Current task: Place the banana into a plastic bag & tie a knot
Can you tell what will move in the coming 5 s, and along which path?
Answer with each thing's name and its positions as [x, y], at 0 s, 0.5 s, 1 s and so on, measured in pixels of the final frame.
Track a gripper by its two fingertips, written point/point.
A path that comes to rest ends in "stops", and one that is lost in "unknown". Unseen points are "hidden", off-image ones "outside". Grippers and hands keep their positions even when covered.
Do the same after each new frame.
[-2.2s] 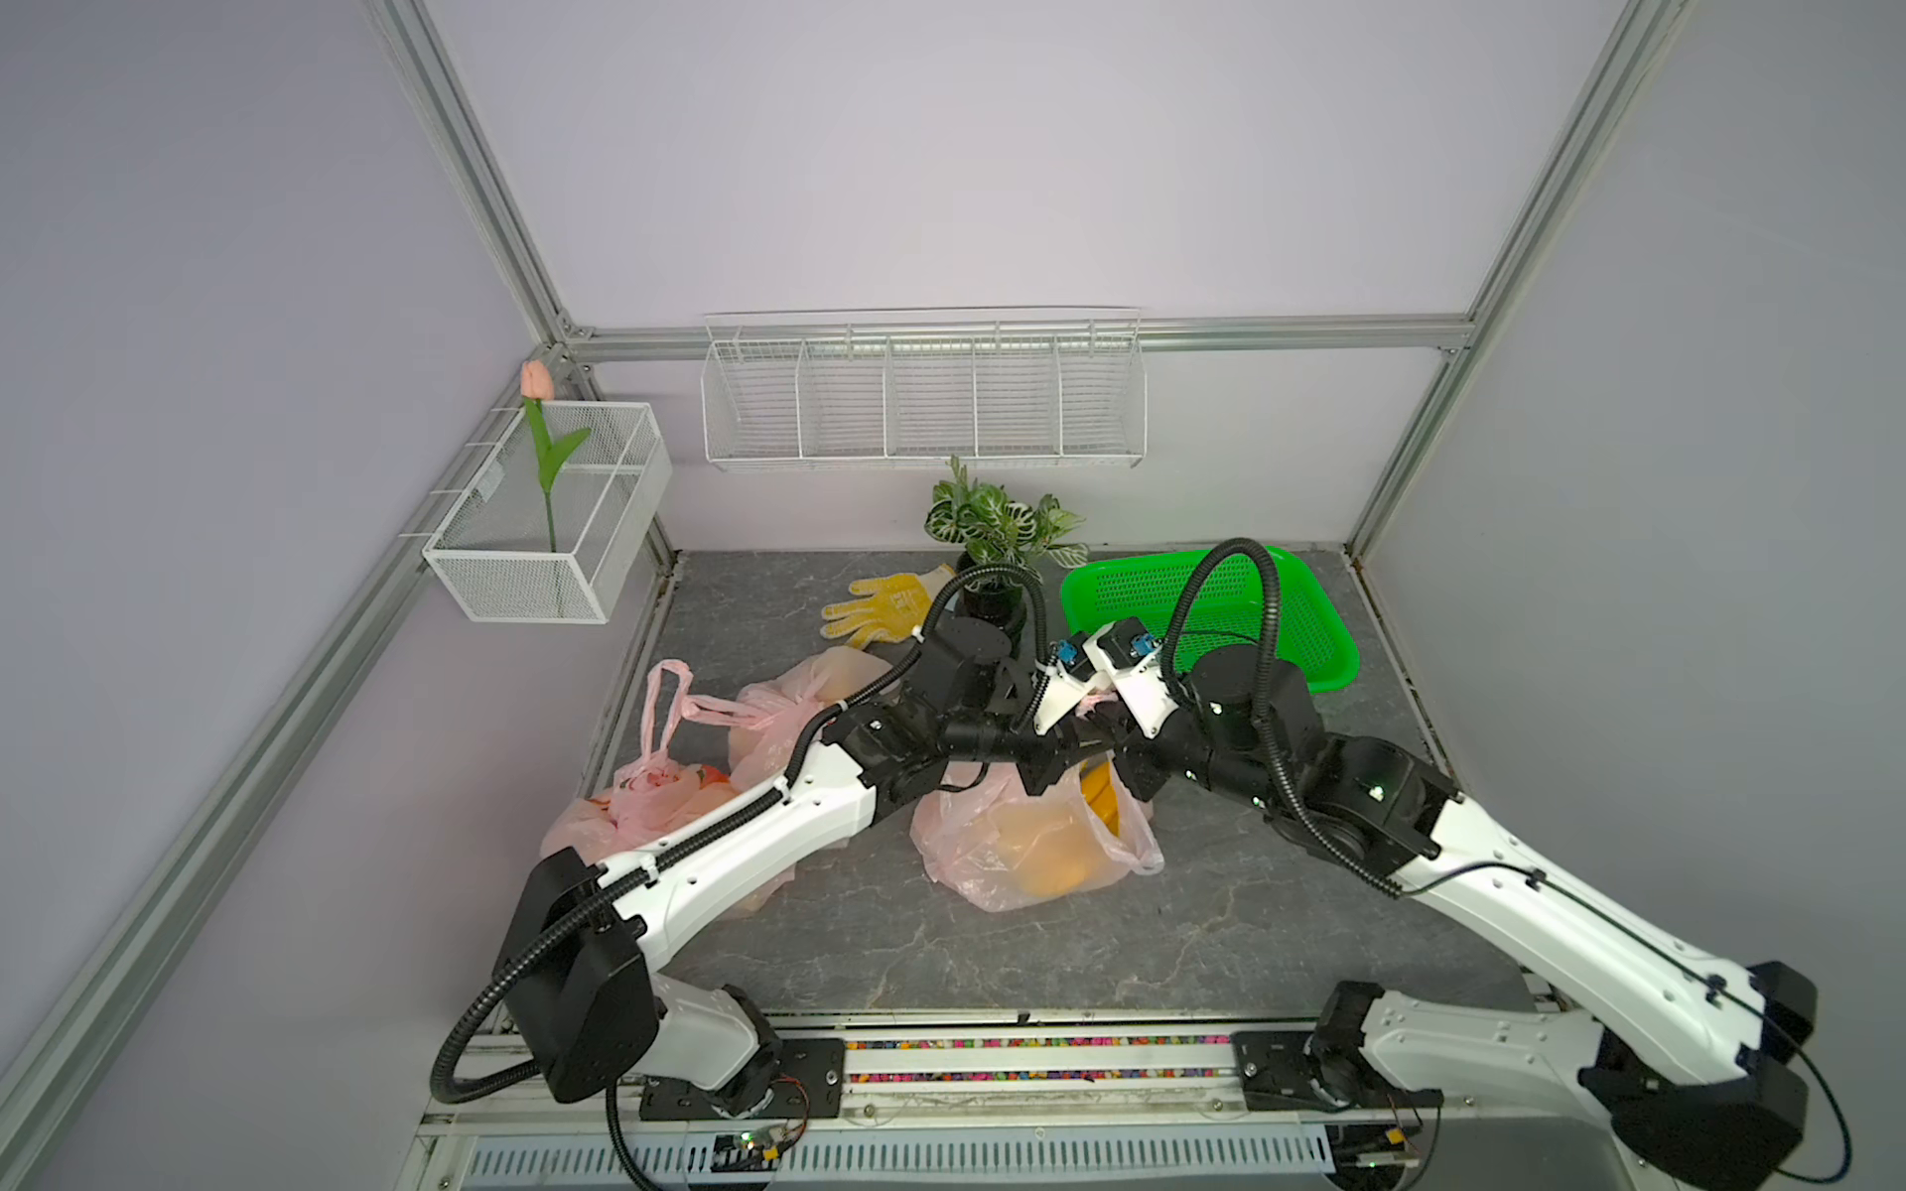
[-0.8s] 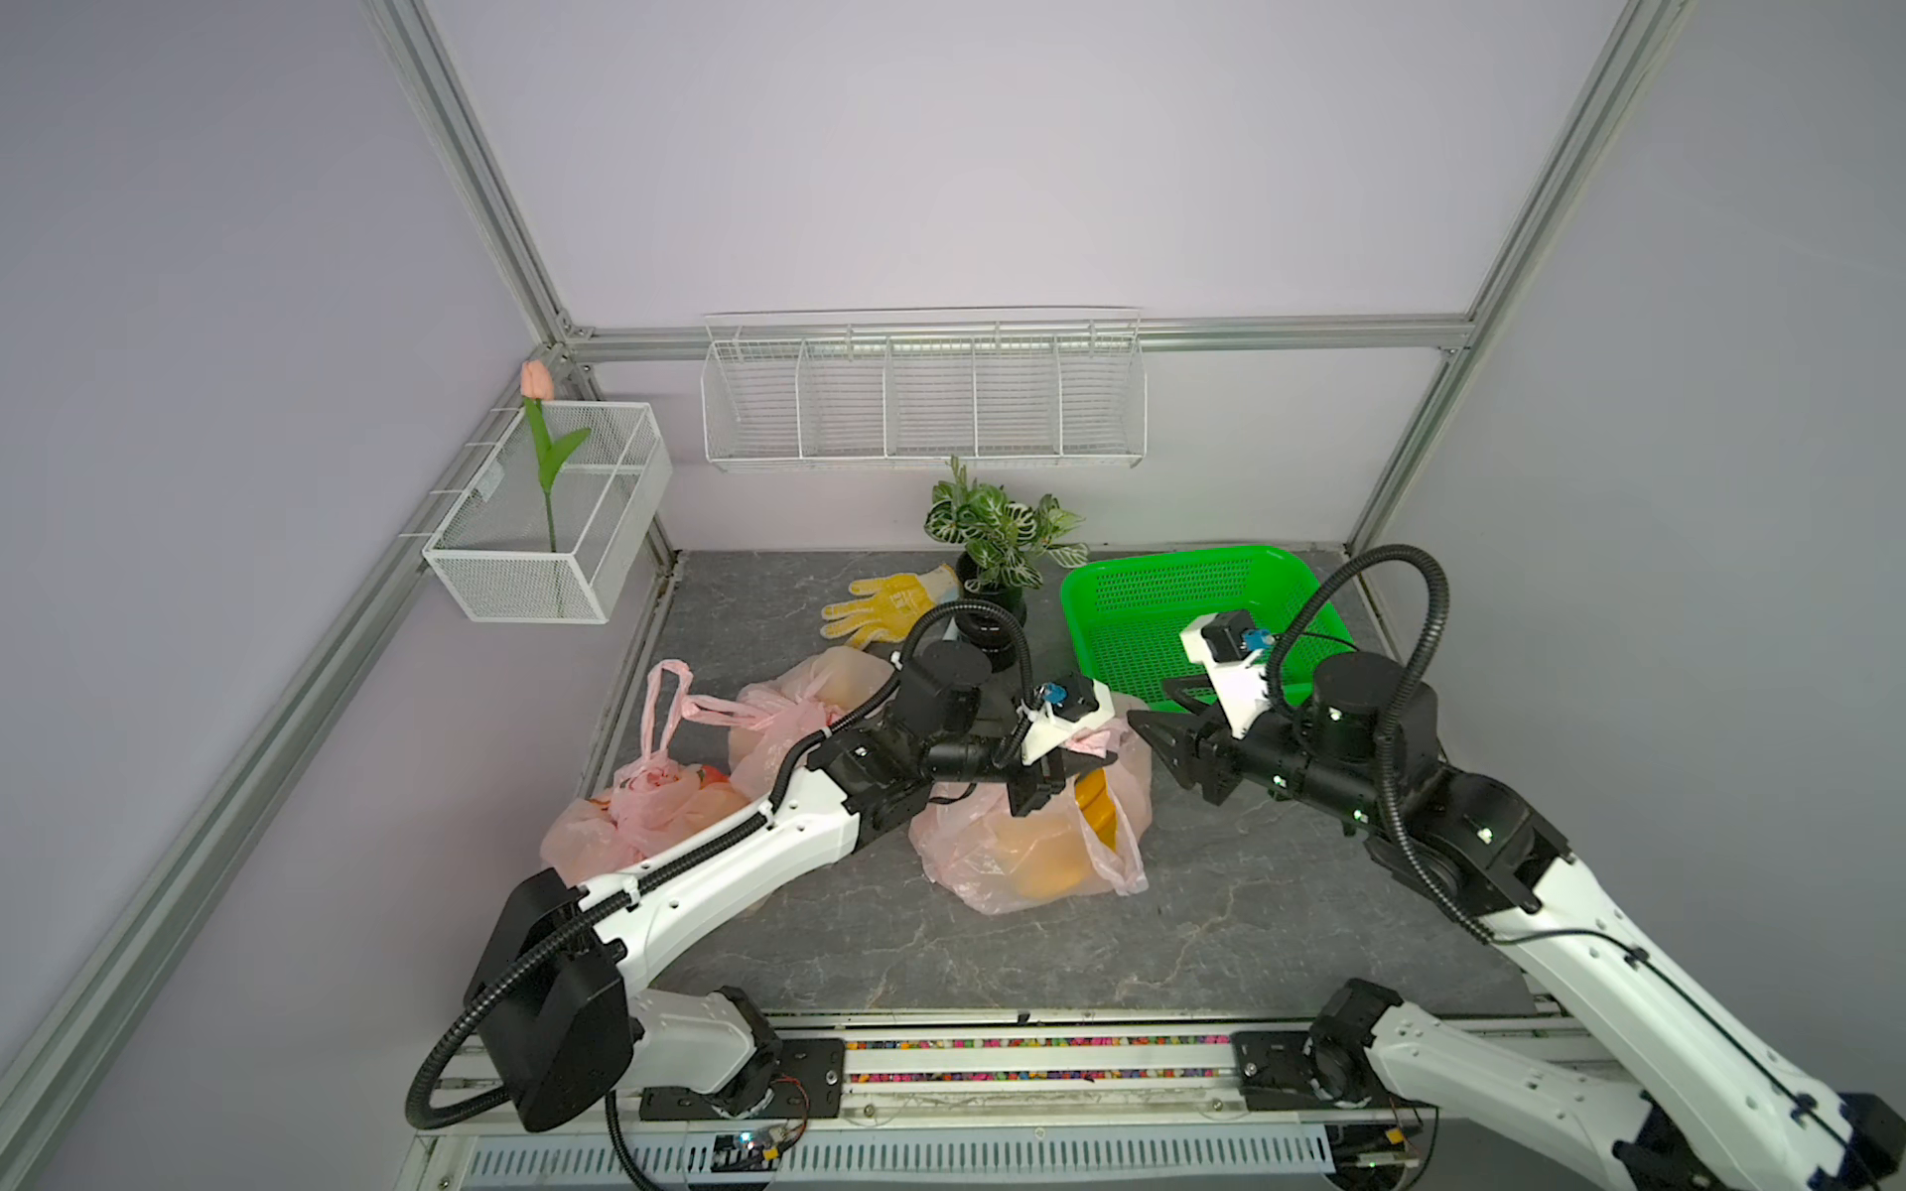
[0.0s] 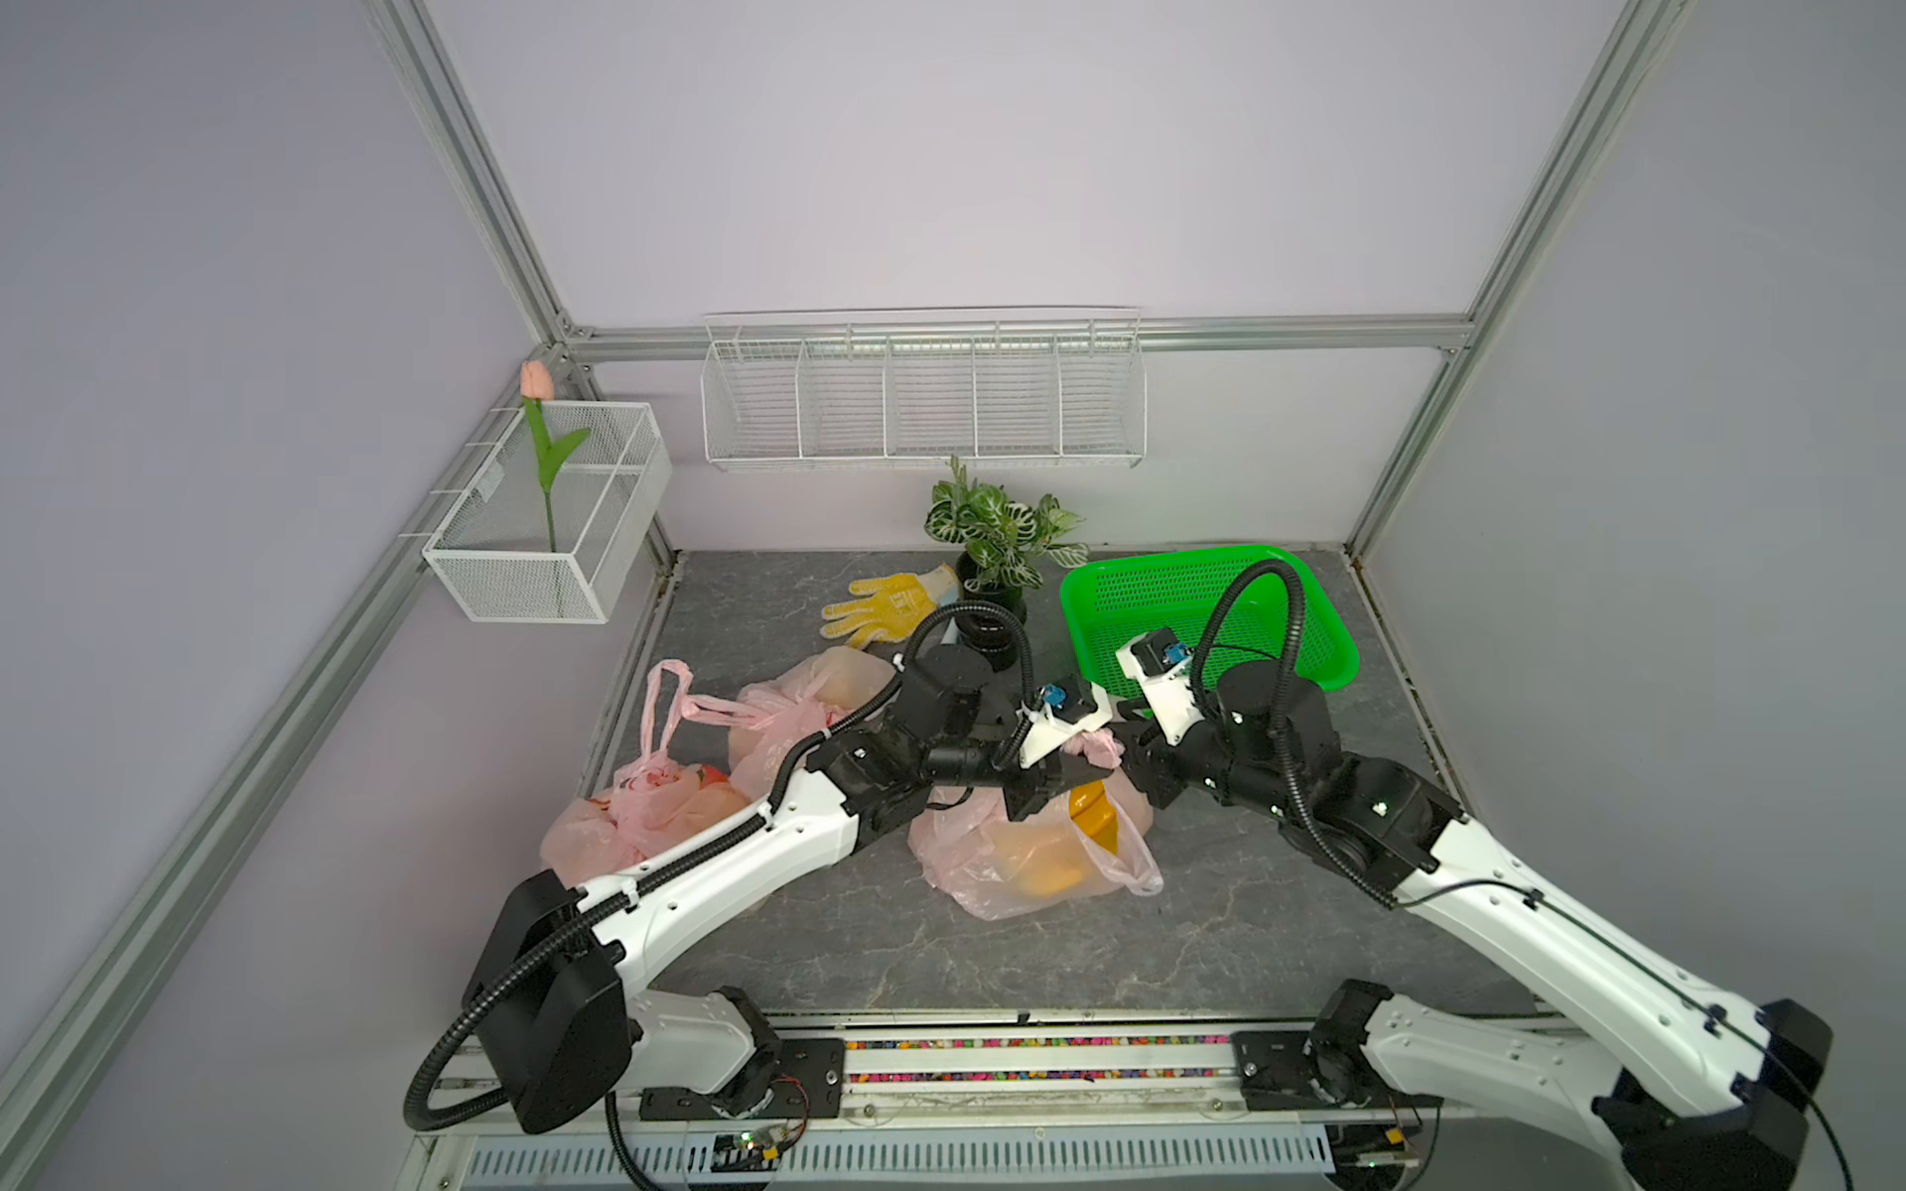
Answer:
robot's left gripper: [1105, 754]/[1110, 771] [1106, 760]/[1107, 762] [1109, 766]/[1109, 766] [1109, 768]/[1109, 768] [1110, 776]/[1110, 776] [1108, 756]/[1110, 761] [1099, 735]/[1099, 737] [1085, 738]/[1087, 742] [1068, 747]/[1071, 754] [1054, 754]/[1067, 776] [1050, 743]/[1066, 768]
robot's right gripper: [1091, 726]/[1116, 706] [1084, 729]/[1113, 705] [1079, 737]/[1111, 707] [1079, 739]/[1110, 704] [1075, 734]/[1089, 717] [1109, 703]/[1111, 701] [1130, 717]/[1133, 716] [1104, 756]/[1106, 755] [1066, 762]/[1068, 762] stops

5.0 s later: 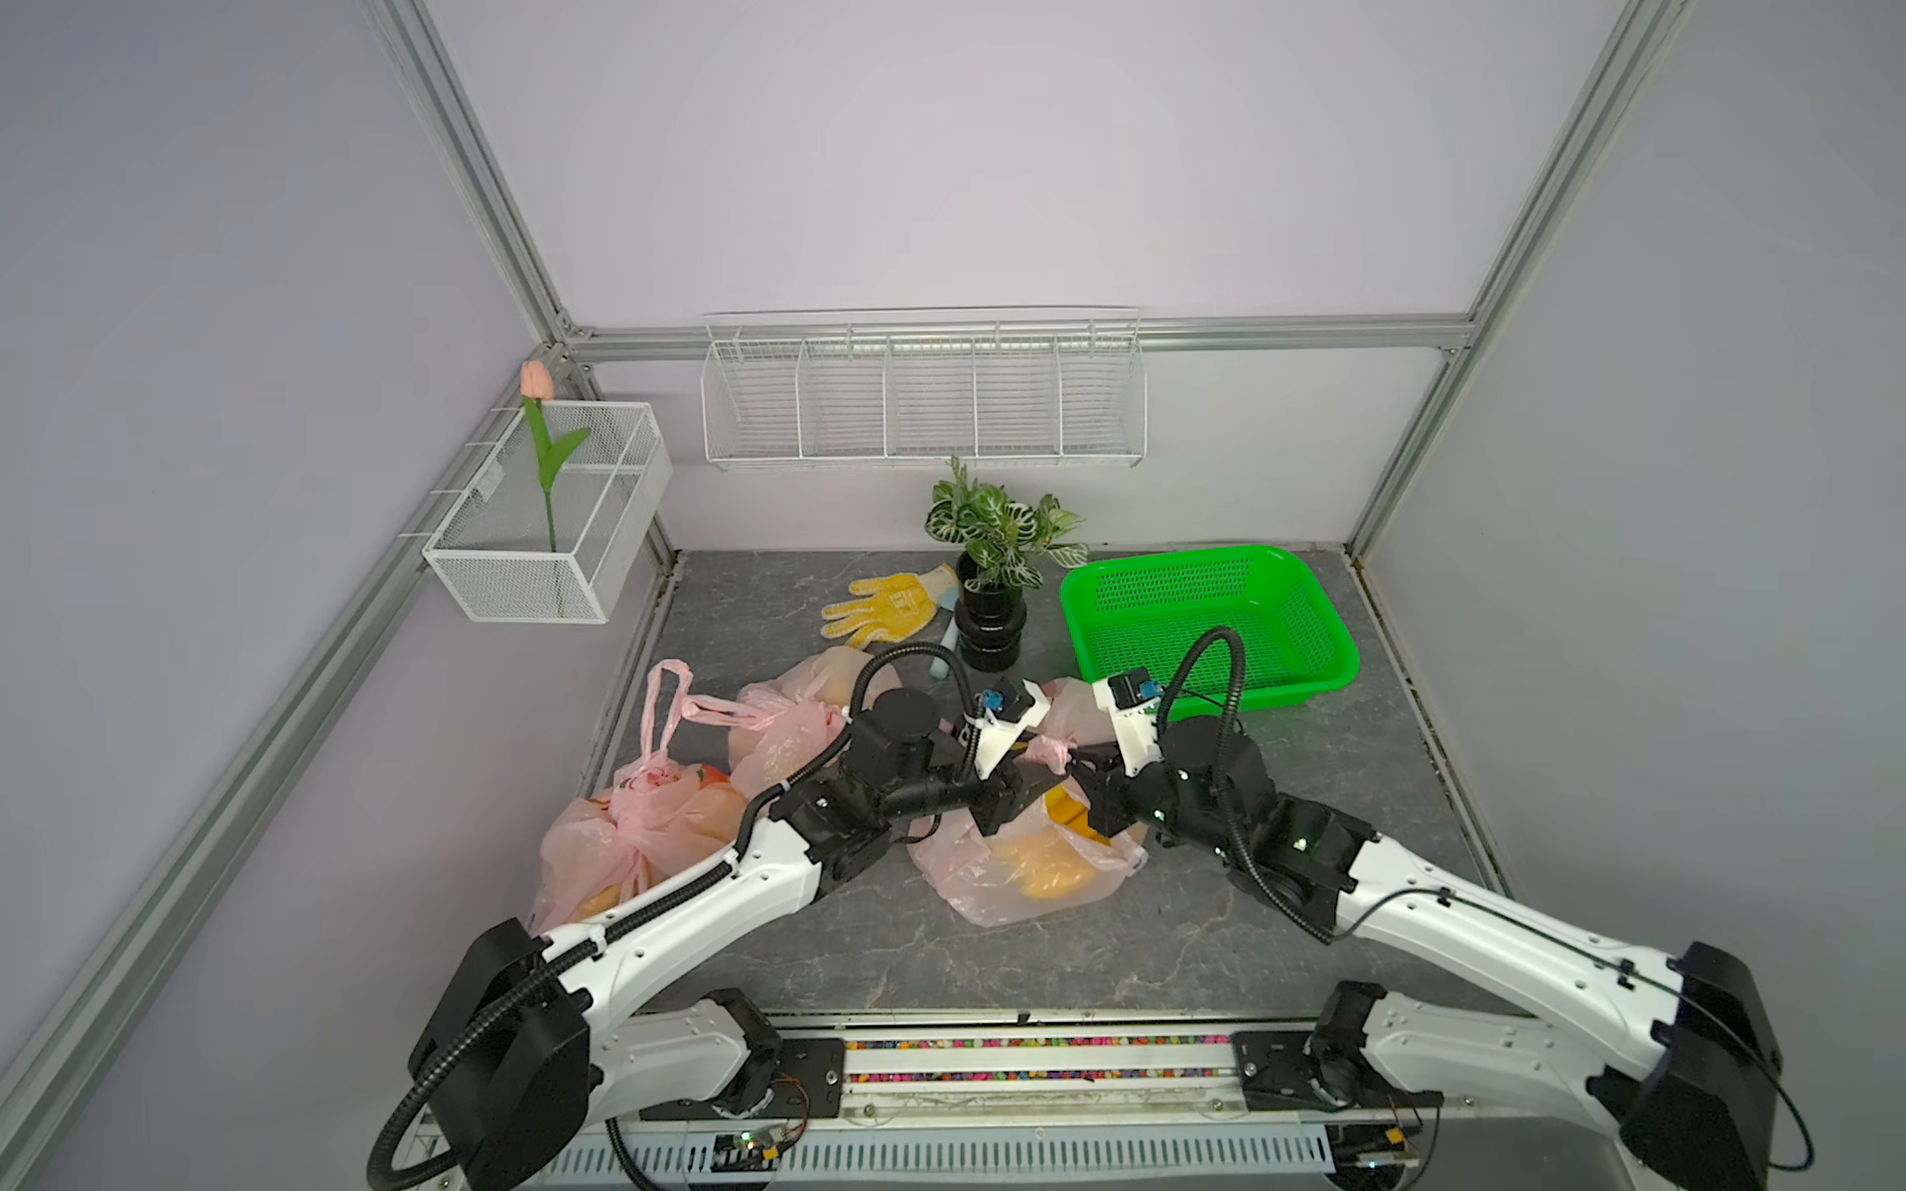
yellow banana: [1075, 816] [1069, 807] [1062, 809] [1048, 817] [1039, 820] [1041, 828] [1048, 849] stops
robot's left gripper: [1051, 746]/[1067, 772] [1050, 731]/[1056, 740] [1050, 736]/[1058, 747] [1035, 744]/[1051, 764] [1032, 759]/[1040, 768] [1039, 766]/[1039, 766] [1033, 793]/[1033, 793] [1043, 825]/[1043, 825] [1045, 826]/[1045, 826] [1022, 789]/[1038, 839] [1016, 778]/[1033, 811]
robot's right gripper: [1059, 752]/[1060, 751] [1062, 761]/[1064, 760] [1047, 787]/[1049, 786] [1031, 788]/[1034, 786] [1019, 811]/[1022, 808] [1023, 819]/[1043, 797] [1047, 822]/[1079, 768] [1010, 852]/[1030, 793] [1014, 830]/[1017, 819] [1038, 802]/[1039, 799] [1050, 791]/[1052, 788]

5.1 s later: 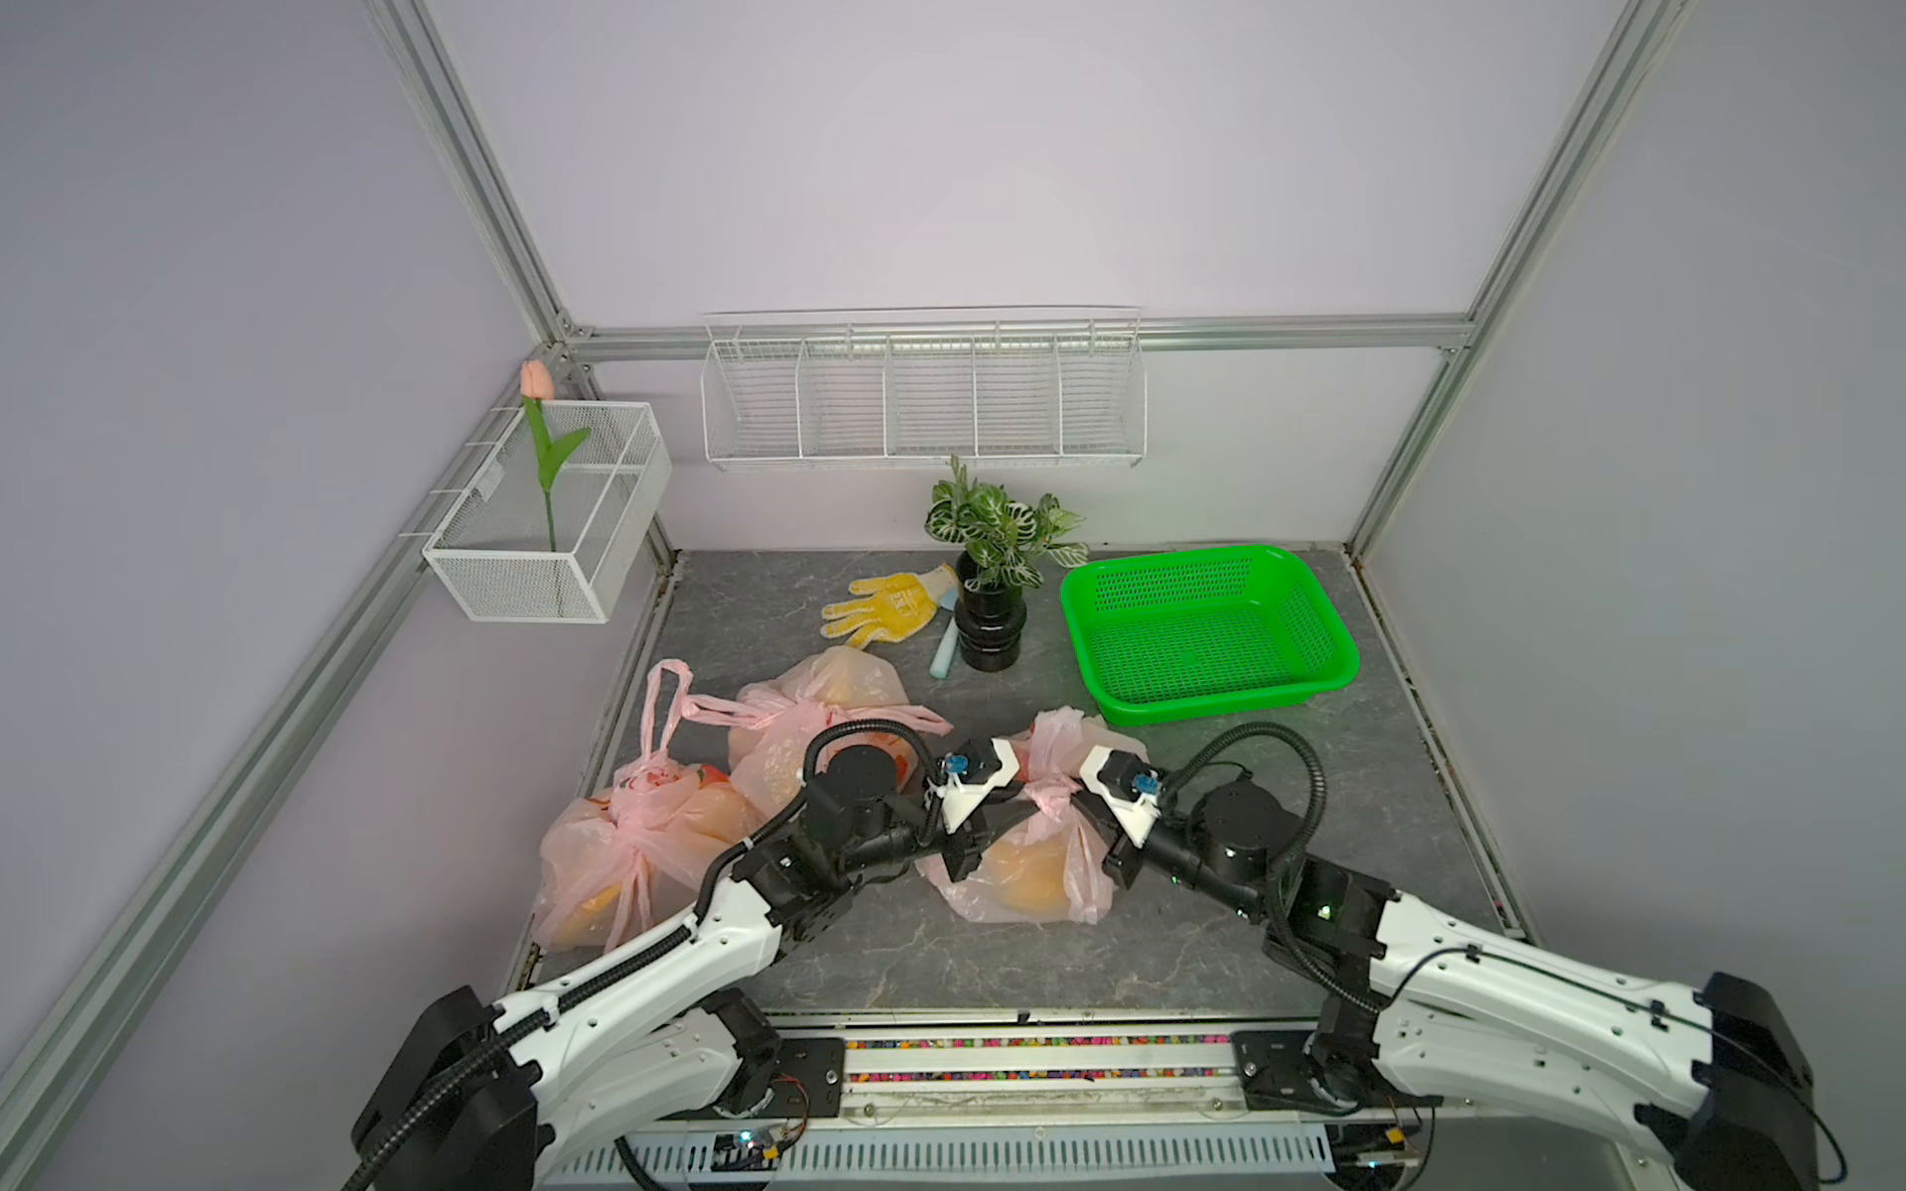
yellow banana: [1048, 846] [1072, 837] [1078, 804] [1066, 789] [1065, 799] [1064, 810] stops
robot's left gripper: [1032, 791]/[1039, 806] [1079, 818]/[1080, 819] [1062, 789]/[1071, 807] [1062, 738]/[1066, 743] [1078, 761]/[1086, 773] [1075, 752]/[1085, 766] [1078, 760]/[1078, 761] [1064, 741]/[1064, 741] [1053, 732]/[1053, 733] [1060, 739]/[1060, 739] [1028, 740]/[1028, 740]
robot's right gripper: [1057, 782]/[1058, 780] [1083, 748]/[1084, 747] [1100, 730]/[1102, 729] [1097, 732]/[1098, 732] [1085, 740]/[1086, 738] [1079, 745]/[1080, 744] [1074, 749]/[1079, 744] [1097, 780]/[1128, 752] [1083, 800]/[1121, 759] [1086, 759]/[1096, 752] [1111, 746]/[1113, 746]

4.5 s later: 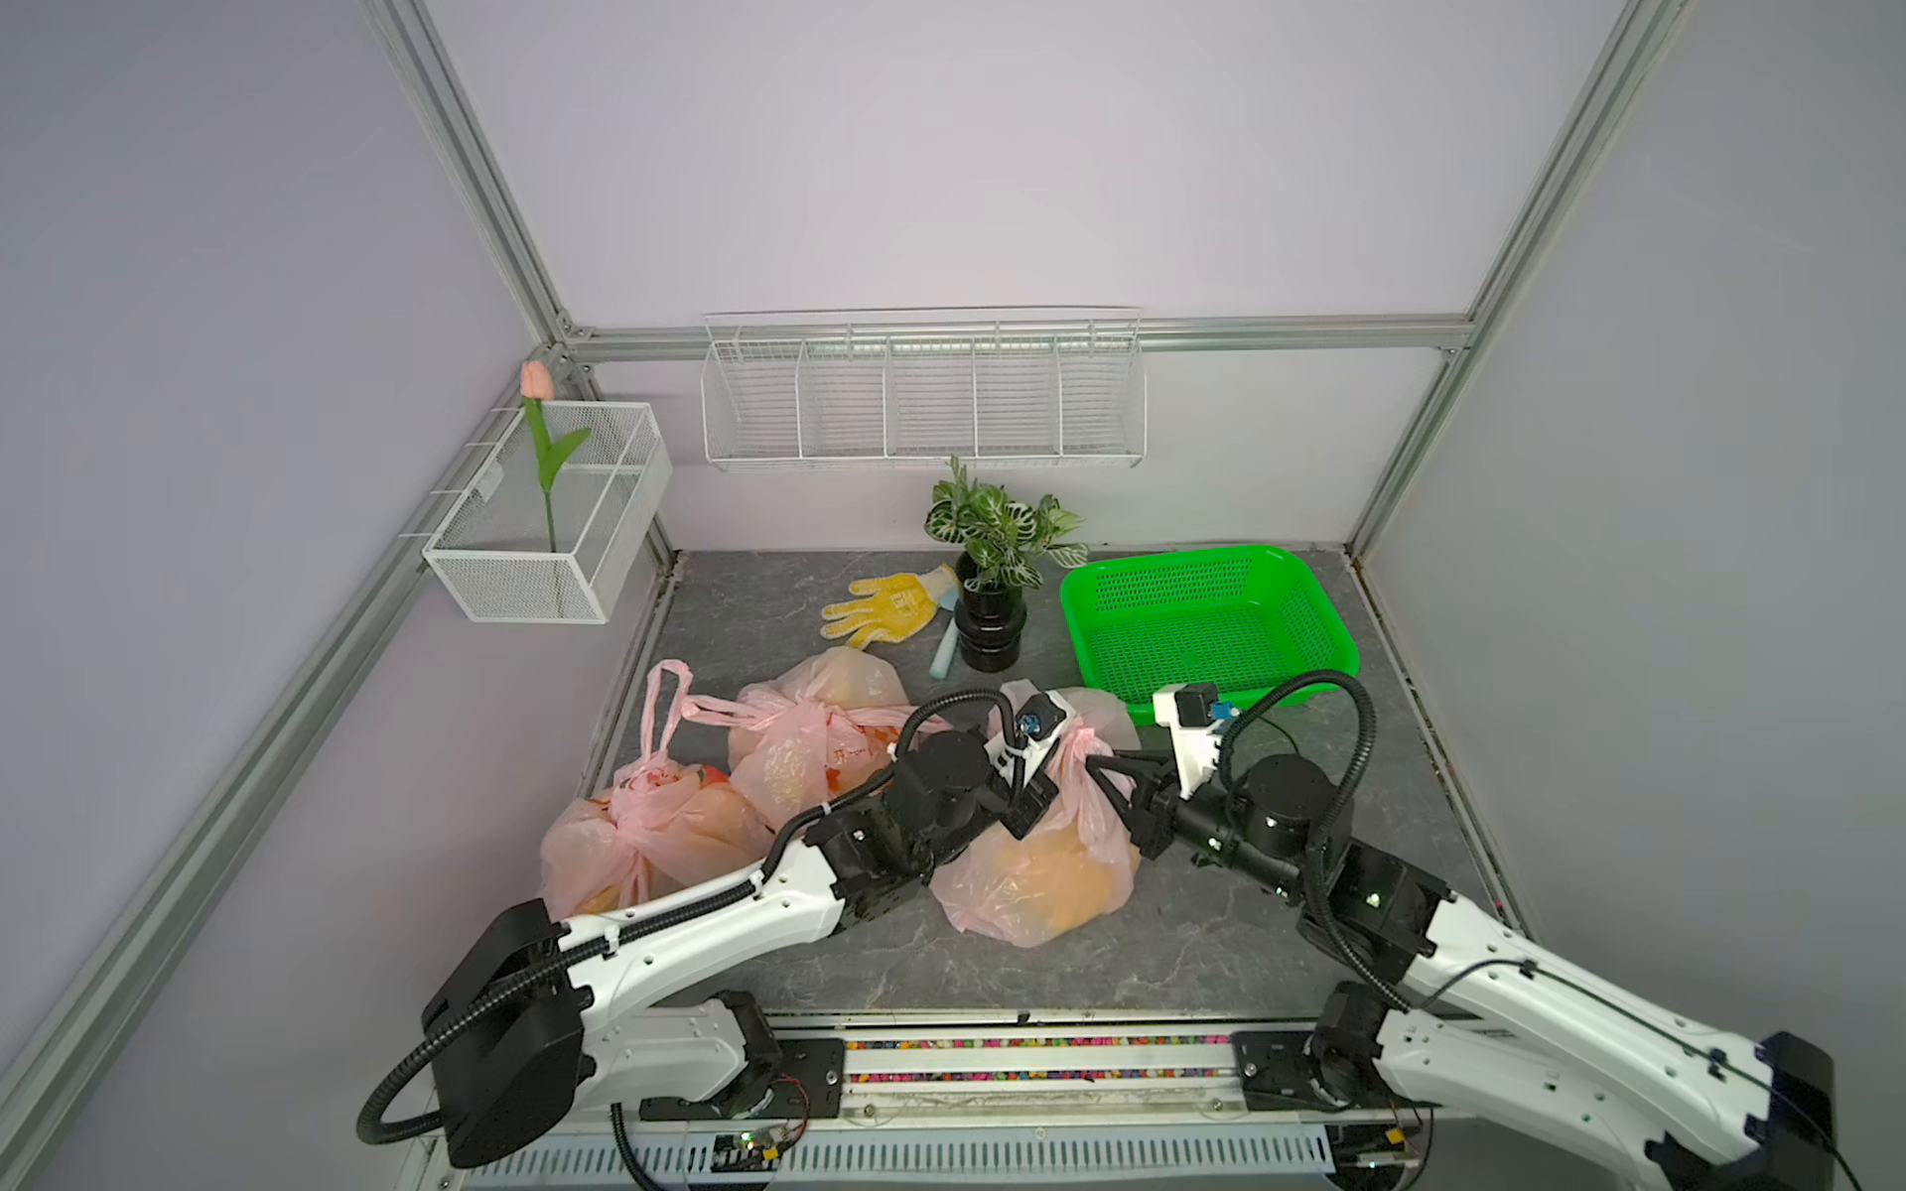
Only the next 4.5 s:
pink plastic bag with fruit: [1039, 828] [1037, 822] [1048, 807] [1036, 803] [1017, 798] [1006, 804] stops
yellow banana: [1057, 816] [1052, 813] [1057, 804] [1045, 801] [1026, 797] [1015, 801] stops
robot's left gripper: [1060, 739]/[1060, 739] [1026, 740]/[1026, 740] [962, 737]/[962, 737] [912, 743]/[912, 743] [880, 727]/[880, 727] [872, 735]/[872, 735] [802, 681]/[851, 671] [751, 680]/[828, 656] [722, 703]/[798, 689] [725, 697]/[799, 686]
robot's right gripper: [1087, 759]/[1095, 754] [1111, 745]/[1113, 744] [1122, 739]/[1124, 738] [1132, 755]/[1133, 755] [1104, 757]/[1106, 756] [1104, 770]/[1108, 769] [1142, 781]/[1198, 757] [1223, 730]/[1297, 731] [1238, 735]/[1307, 739] [1245, 716]/[1310, 720]

